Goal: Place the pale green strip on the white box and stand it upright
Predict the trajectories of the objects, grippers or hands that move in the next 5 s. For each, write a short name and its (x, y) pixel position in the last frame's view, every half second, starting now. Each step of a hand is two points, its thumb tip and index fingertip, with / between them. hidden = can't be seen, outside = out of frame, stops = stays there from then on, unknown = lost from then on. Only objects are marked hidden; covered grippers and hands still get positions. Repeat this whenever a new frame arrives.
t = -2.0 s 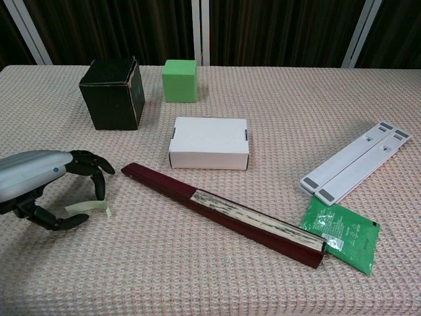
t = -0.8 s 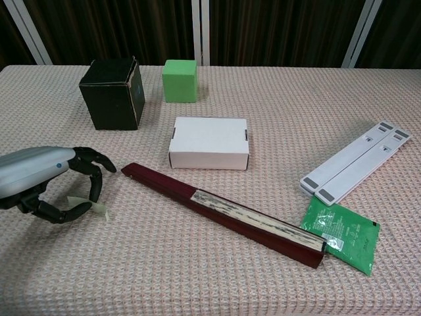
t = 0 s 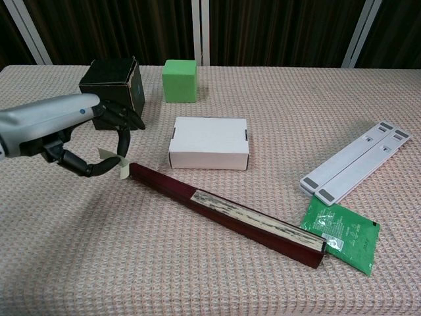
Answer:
pale green strip: (116, 160) (176, 130) (189, 125) (197, 125) (203, 129) stops
left robot hand: (120, 159)/(121, 157) (179, 130)/(180, 128) (193, 125)/(194, 123) (200, 125)/(202, 123) (207, 130)/(209, 128) (210, 122)/(226, 117) (186, 119)/(207, 103) outside outside outside outside
right robot hand: outside outside outside outside outside outside outside outside (312, 121)/(289, 72) (256, 131)/(254, 108) (222, 138)/(227, 123)

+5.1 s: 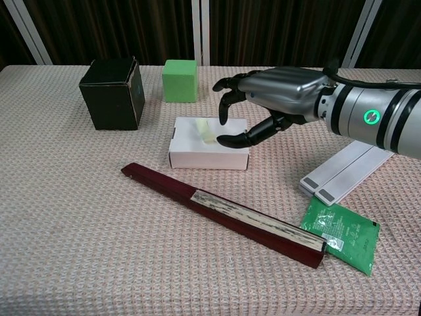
right robot hand: (217, 139)/(223, 124) (199, 144)/(209, 131) (201, 151)/(212, 141) (201, 155)/(213, 147) (200, 156)/(212, 148) (200, 156)/(212, 148) (201, 150)/(213, 143) (203, 146)/(214, 141) (199, 155)/(210, 149) (200, 154)/(211, 148) (201, 151)/(211, 146)

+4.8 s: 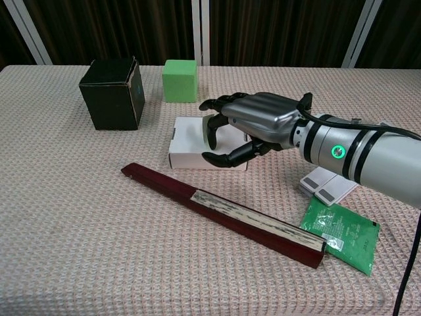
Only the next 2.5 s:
right robot hand: (203, 154)/(213, 149) (198, 146)/(208, 142) (199, 151)/(208, 146) (201, 145)/(209, 139) (198, 147)/(205, 140) (309, 85)/(300, 33)

